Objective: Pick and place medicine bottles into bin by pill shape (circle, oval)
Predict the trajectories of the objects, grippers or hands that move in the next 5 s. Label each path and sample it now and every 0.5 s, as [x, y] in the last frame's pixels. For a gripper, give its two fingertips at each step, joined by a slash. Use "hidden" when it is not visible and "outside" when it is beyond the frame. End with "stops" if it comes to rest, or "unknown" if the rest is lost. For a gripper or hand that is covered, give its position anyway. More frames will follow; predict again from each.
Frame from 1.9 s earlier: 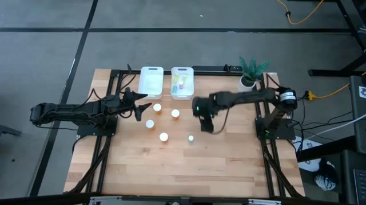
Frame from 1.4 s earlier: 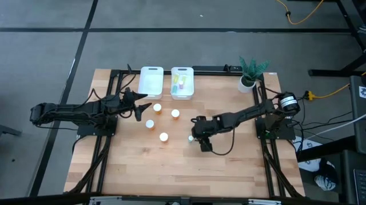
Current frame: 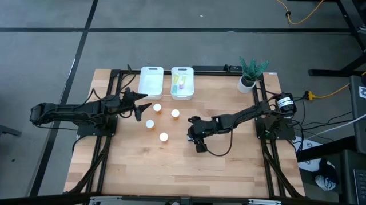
small green bottle: [190, 138] hidden [188, 87] [186, 90] hidden hidden [188, 92] stops
robot's left gripper: [148, 95]/[152, 103] [148, 96]/[152, 103] [148, 96]/[152, 103] [148, 95]/[152, 103] [148, 95]/[152, 103] [148, 96]/[152, 103] [148, 96]/[152, 103] [153, 100]/[156, 108] [155, 95]/[160, 103] [140, 99]/[145, 108] [139, 101]/[144, 109]
robot's right gripper: [188, 141]/[187, 135] [184, 119]/[183, 115] [183, 87]/[184, 83] [182, 90]/[183, 86] [182, 91]/[183, 86] [179, 85]/[181, 79] [194, 108]/[196, 102] [213, 125]/[213, 119] [217, 126]/[218, 120] [218, 128]/[218, 122] [217, 123]/[217, 117]

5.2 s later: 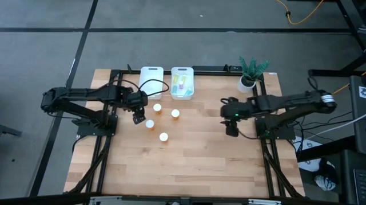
robot's left gripper: [138, 103]/[142, 112] [141, 102]/[146, 110] [144, 102]/[147, 111] [143, 98]/[147, 106] [143, 102]/[146, 110] [143, 104]/[145, 112] [152, 100]/[154, 108] [155, 103]/[156, 112] [161, 104]/[162, 113] [161, 104]/[163, 112] [164, 95]/[166, 101]
robot's right gripper: [220, 123]/[221, 116] [226, 119]/[227, 113] stops

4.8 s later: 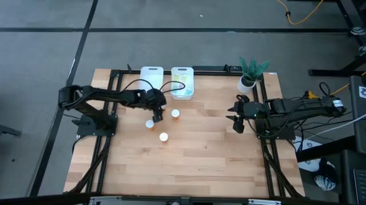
orange pill bottle with white cap: [162, 105] hidden hidden hidden [153, 79] hidden [153, 79] [153, 79] [153, 79] hidden hidden
robot's left gripper: [163, 104]/[164, 110] [158, 76]/[161, 81] [150, 77]/[154, 80] [151, 71]/[157, 77] [162, 83]/[166, 91] [168, 106]/[169, 116] [172, 110]/[173, 119] [176, 110]/[176, 120] [176, 111]/[176, 117] [154, 83]/[157, 89] [155, 81]/[157, 86]

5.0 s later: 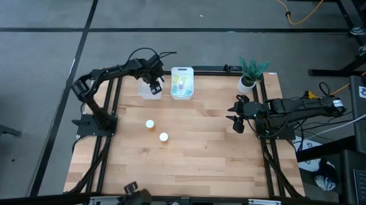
robot's left gripper: [154, 81]/[157, 86] [156, 82]/[159, 88] [154, 77]/[158, 84] [148, 93]/[151, 101] [136, 117]/[139, 126] [148, 121]/[150, 129] [153, 120]/[155, 129] [155, 106]/[156, 113] [145, 78]/[148, 84] stops

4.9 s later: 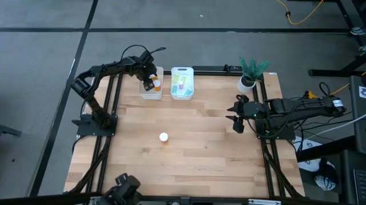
orange pill bottle with white cap: [164, 138] [164, 138] [164, 138] [164, 138] [164, 138] [164, 138] [166, 138] [169, 138] [171, 138] stops
robot's left gripper: [148, 79]/[151, 84] [148, 79]/[151, 85] [146, 74]/[150, 81] [148, 106]/[150, 113] [150, 127]/[150, 135] [159, 131]/[159, 139] [165, 133]/[165, 141] [169, 133]/[168, 142] [171, 133]/[170, 142] stops

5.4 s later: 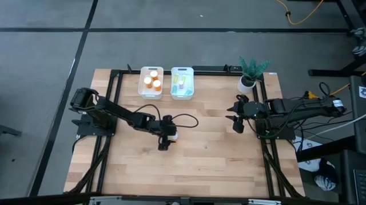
orange pill bottle with white cap: [174, 136] [173, 134] [158, 98] [149, 89] stops
robot's left gripper: [177, 132]/[176, 142] [176, 131]/[176, 138] [161, 93]/[163, 100] [149, 83]/[152, 88] [148, 85]/[152, 89] [147, 86]/[151, 90] [147, 84]/[152, 90] [149, 76]/[155, 81] [155, 79]/[161, 83] [151, 108]/[154, 116] [150, 116]/[152, 124]

